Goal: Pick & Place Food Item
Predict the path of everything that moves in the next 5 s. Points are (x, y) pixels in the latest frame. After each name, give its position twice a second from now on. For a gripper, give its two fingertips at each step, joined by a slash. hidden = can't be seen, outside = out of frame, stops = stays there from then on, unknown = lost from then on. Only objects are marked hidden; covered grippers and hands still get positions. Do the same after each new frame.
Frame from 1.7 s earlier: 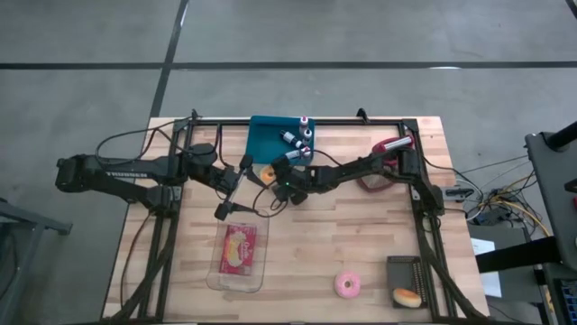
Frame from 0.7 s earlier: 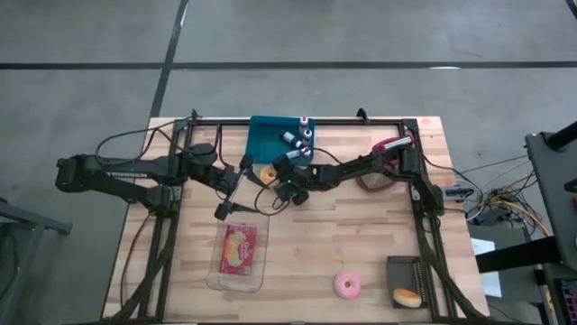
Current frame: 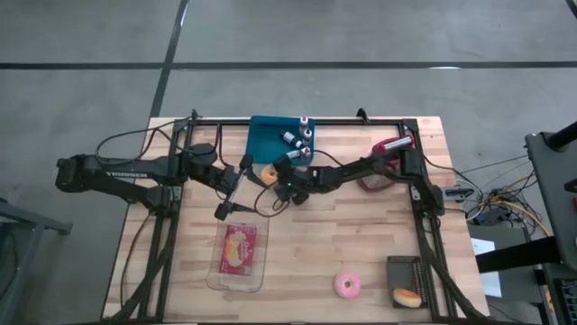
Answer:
orange donut: (270, 175) (291, 187) hidden hidden hidden hidden hidden hidden (400, 276) (407, 280) (406, 282)
robot's right gripper: (278, 178)/(277, 176) (298, 188)/(296, 186) (326, 211)/(324, 209) (354, 234)/(354, 231) (377, 249)/(377, 246) (379, 262)/(379, 258) (387, 275)/(387, 272) (396, 279)/(397, 276) (405, 289)/(405, 286) stops

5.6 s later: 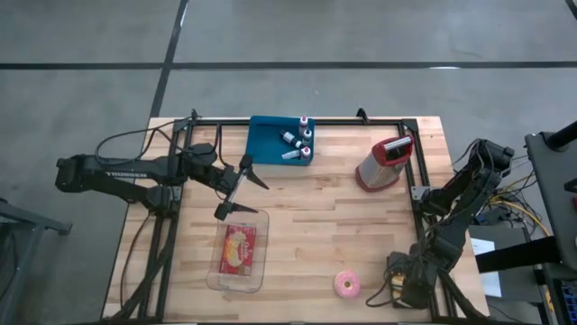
robot's right gripper: (409, 291)/(410, 286) (408, 295)/(410, 285) (407, 296)/(410, 286) (409, 295)/(411, 286) (401, 279)/(404, 270) (380, 272)/(381, 262) (359, 258)/(361, 250) (351, 263)/(351, 255) (355, 250)/(354, 244) (349, 241)/(347, 237) (348, 236)/(345, 232)

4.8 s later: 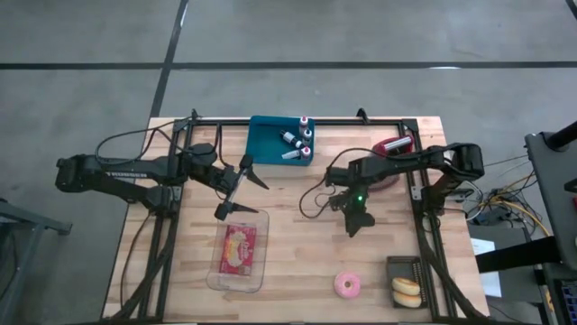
robot's right gripper: (350, 238)/(348, 234) (348, 238)/(343, 233) (347, 249)/(341, 244) (342, 249)/(336, 243) (335, 250)/(329, 243) (336, 254)/(329, 247) (342, 257)/(334, 249) (344, 258)/(335, 251) (346, 264)/(336, 258) (349, 272)/(340, 267) (349, 278)/(340, 272)

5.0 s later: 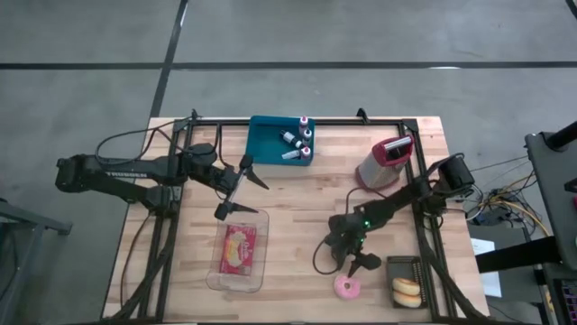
robot's right gripper: (349, 278)/(340, 272) (348, 278)/(340, 272) (347, 278)/(340, 273) (347, 277)/(341, 273) (344, 276)/(343, 275) (344, 276)/(343, 275) (343, 277)/(341, 275) (342, 277)/(340, 275) (338, 273)/(337, 271) (336, 262)/(335, 260) (343, 267)/(339, 263)

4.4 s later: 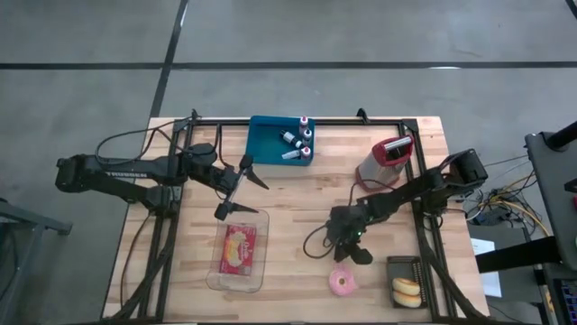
robot's right gripper: (337, 264)/(336, 262) (341, 265)/(338, 262) (343, 268)/(335, 261) (341, 270)/(334, 262) (344, 275)/(336, 268) (342, 279)/(334, 271) (340, 280)/(334, 273) (339, 279)/(335, 275) (340, 279)/(339, 278) (339, 279)/(339, 278) (334, 272)/(333, 271)

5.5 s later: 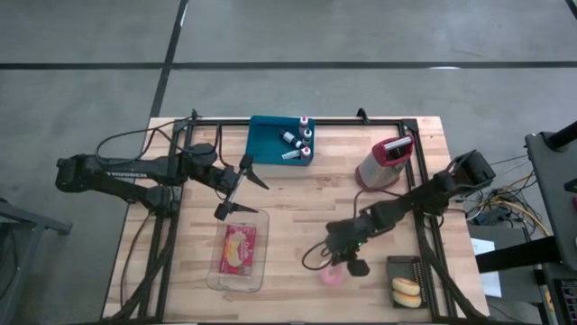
pink donut: (332, 272) (335, 261) (338, 251) (354, 244) (368, 246) (385, 261) (396, 266) (402, 264) (404, 262) (403, 263) (402, 266)
robot's right gripper: (332, 266)/(331, 265) (335, 256)/(334, 255) (340, 251)/(340, 250) (355, 247)/(355, 246) (369, 239)/(369, 238) (388, 261)/(387, 261) (406, 273)/(405, 272) (409, 262)/(408, 262) (409, 261)/(409, 260) (407, 262)/(407, 262) (403, 266)/(403, 266)

